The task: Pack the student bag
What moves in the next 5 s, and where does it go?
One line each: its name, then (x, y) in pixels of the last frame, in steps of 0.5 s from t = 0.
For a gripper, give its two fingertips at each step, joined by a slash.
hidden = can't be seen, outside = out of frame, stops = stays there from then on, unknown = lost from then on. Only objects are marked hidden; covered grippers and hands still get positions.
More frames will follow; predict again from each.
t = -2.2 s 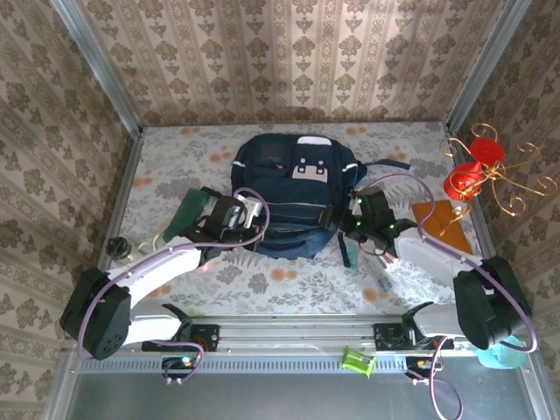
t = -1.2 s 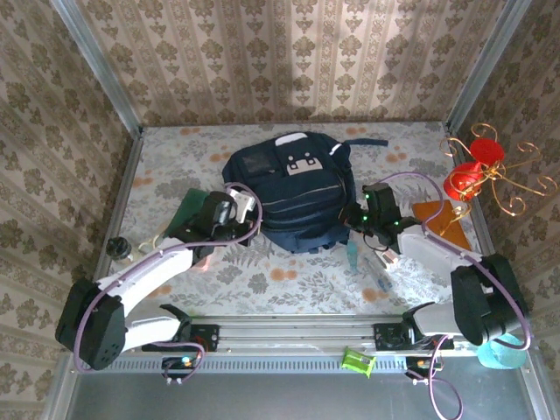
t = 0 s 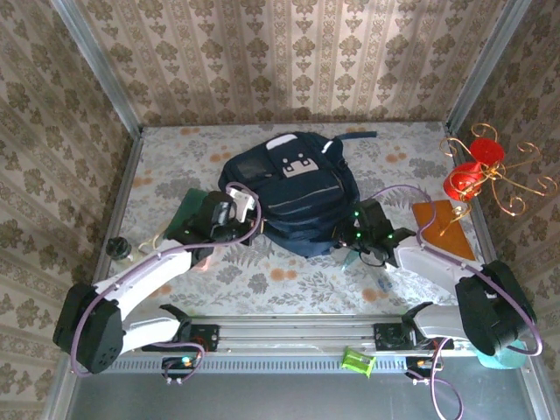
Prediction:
navy backpack: (293, 192) (292, 188) (292, 187) (287, 190) (286, 191) (285, 191) (283, 192) (267, 190) stops
left gripper: (264, 225)/(263, 230) (249, 216)/(247, 221) (244, 209)/(244, 214) (282, 209)/(276, 221) (300, 211)/(295, 219) (289, 195)/(287, 200) (262, 170)/(260, 174) (244, 207)/(240, 226) (215, 228)/(219, 244) (215, 233)/(219, 250) (213, 232)/(217, 251)
right gripper: (335, 230)/(333, 236) (348, 223)/(345, 229) (348, 220)/(345, 226) (338, 225)/(336, 231) (335, 228)/(334, 234) (331, 229)/(329, 237) (323, 224)/(321, 236) (317, 220)/(317, 235) (290, 207)/(294, 224) (273, 215)/(286, 228) (267, 221)/(282, 230)

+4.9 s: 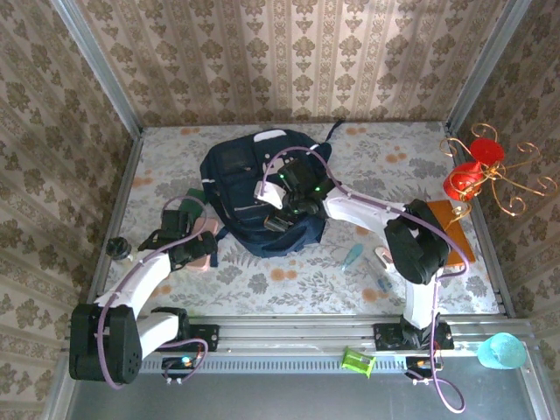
navy backpack: (265, 190) (267, 192) (270, 195) (273, 197) (274, 200) (273, 199) (273, 197) stops
pink pencil case: (201, 245) (201, 245) (199, 245) (204, 241) (235, 221) (247, 214) (259, 207) (273, 199) (274, 199) (277, 197) hidden
left gripper: (213, 232)/(217, 251) (213, 232)/(218, 251) (212, 232)/(216, 250) (216, 231)/(220, 247) (243, 220)/(248, 235) (258, 207)/(264, 220) (273, 194)/(279, 205) (275, 190)/(282, 200) stops
right gripper: (265, 222)/(282, 232) (273, 213)/(283, 220) (275, 210)/(283, 217) (276, 203)/(282, 210) (270, 183)/(277, 190) (268, 178)/(275, 185) (266, 173)/(273, 180) stops

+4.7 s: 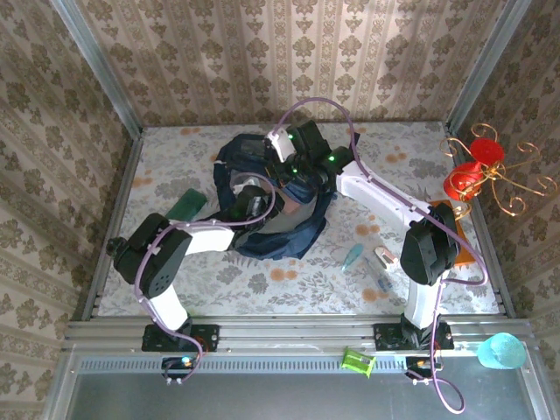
pink pencil case: (278, 196) hidden (286, 186) stops
dark green pencil case: (180, 213) (180, 213) (180, 213) (179, 215) (178, 218) (178, 219) (195, 215) (250, 206) (266, 200) stops
left gripper: (278, 193)/(284, 205) (277, 189)/(283, 202) (210, 191)/(220, 210) (200, 190)/(207, 208) (200, 188)/(203, 205) (192, 188)/(196, 204) (201, 184)/(206, 199) (246, 181)/(253, 193) (257, 178)/(264, 189) (254, 183)/(261, 195) (247, 202)/(254, 216)

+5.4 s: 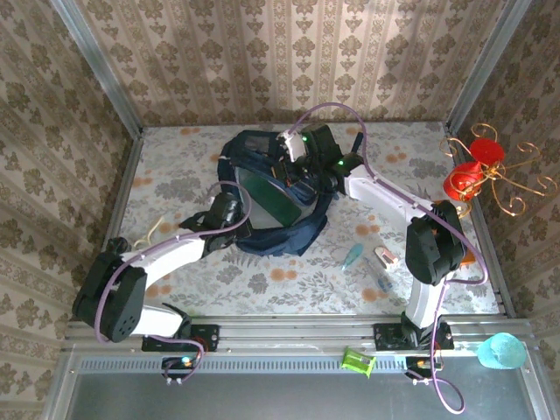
navy backpack: (277, 192) (285, 190) (289, 194) (288, 201) (289, 200) (290, 200) (305, 206) (305, 205) (305, 205) (293, 198) (281, 192)
pink pencil case: (286, 186) (300, 182) (309, 179) hidden hidden hidden hidden hidden hidden hidden hidden
dark green pencil case: (271, 199) (282, 191) (290, 190) (294, 197) hidden hidden hidden hidden hidden hidden hidden
teal correction tape: (352, 256) (352, 256) (352, 256) (352, 256) (352, 256) (352, 256) (374, 251) stops
small pink and white stapler: (386, 257) (386, 257) (386, 257) (386, 257) (386, 257) (386, 257) (400, 261) (400, 261) (400, 261) hidden (400, 261)
left gripper: (246, 220)/(251, 234) (249, 204)/(252, 214) (256, 210)/(258, 219) (261, 234)/(263, 246) (239, 213)/(244, 227) (269, 192)/(272, 207) (299, 218)/(298, 233) (291, 200)/(290, 214) (283, 182)/(282, 195) (258, 191)/(259, 205) (225, 204)/(228, 216)
right gripper: (273, 170)/(279, 177) (282, 159)/(288, 166) (284, 164)/(291, 172) (285, 196)/(293, 206) (305, 202)/(311, 220) (312, 178)/(313, 194) (303, 165)/(305, 178) (309, 174)/(312, 188) (315, 183)/(319, 198) (292, 172)/(297, 187) (266, 183)/(274, 200)

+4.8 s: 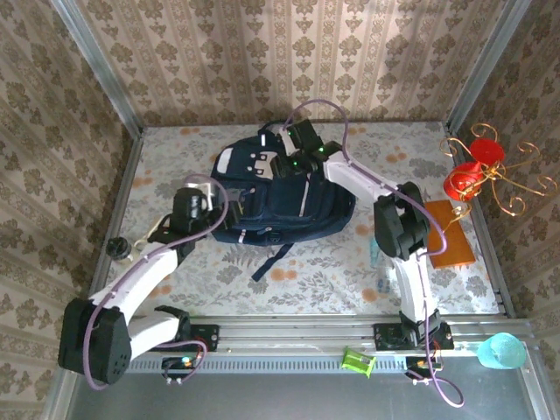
left gripper: (239, 202)/(242, 217) (220, 202)/(224, 212) (218, 204)/(221, 212) stops
right gripper: (271, 161)/(277, 177) (267, 216)/(276, 232) (257, 233)/(263, 247) (241, 226)/(248, 239) (234, 228)/(239, 236) (235, 228)/(239, 235) (240, 229)/(244, 235) (260, 227)/(266, 239) (275, 229)/(278, 242) (280, 233)/(282, 243) (283, 235)/(284, 245)

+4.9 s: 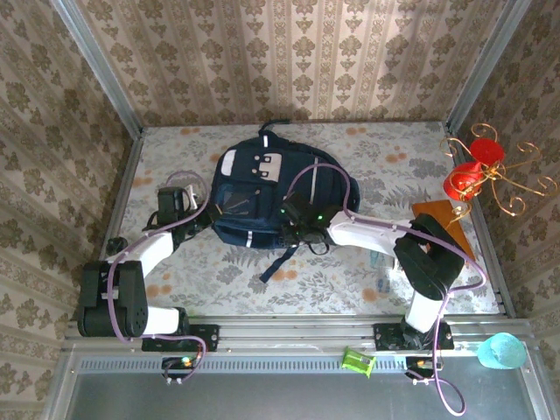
navy backpack: (283, 193) (283, 193) (283, 193) (283, 193) (283, 193) (283, 193) (281, 194) (276, 194) stops
left gripper: (217, 208)/(220, 214) (217, 208)/(220, 214) (217, 208)/(220, 214) (217, 208)/(220, 214) (217, 208)/(220, 214) (217, 208)/(220, 214) (226, 210)/(229, 219) (244, 212)/(250, 229) (262, 215)/(271, 239) (281, 221)/(284, 241) (285, 226)/(287, 238)
right gripper: (283, 234)/(284, 244) (284, 237)/(285, 247) (285, 237)/(287, 248) (286, 236)/(289, 249) (287, 236)/(290, 250) (288, 236)/(292, 250) (292, 235)/(296, 250) (295, 233)/(298, 246) (297, 231)/(299, 243) stops

